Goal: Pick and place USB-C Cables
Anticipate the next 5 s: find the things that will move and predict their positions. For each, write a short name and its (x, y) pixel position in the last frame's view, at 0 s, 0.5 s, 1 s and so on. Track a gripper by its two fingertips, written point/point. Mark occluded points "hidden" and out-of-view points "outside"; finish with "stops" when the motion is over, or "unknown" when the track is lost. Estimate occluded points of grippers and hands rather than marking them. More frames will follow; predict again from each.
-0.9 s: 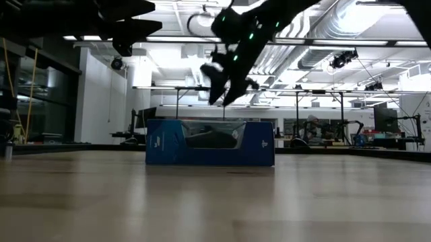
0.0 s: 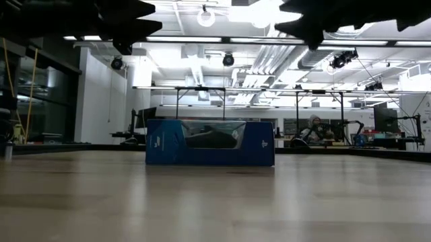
robot's left gripper: (162, 23)/(156, 10) (162, 24)/(156, 11) (160, 22)/(155, 9) (131, 18)/(131, 17) (110, 40)/(110, 40) (105, 48)/(105, 48) (106, 51)/(106, 51) stops
robot's right gripper: (278, 13)/(274, 30) (282, 2)/(276, 20) (282, 2)/(276, 20) (282, 3)/(276, 20) (283, 8)/(276, 25) (283, 9)/(277, 27) (283, 10)/(277, 28) (284, 7)/(280, 22) (299, 26)/(299, 26) (332, 33)/(332, 33) (343, 47)/(343, 47)

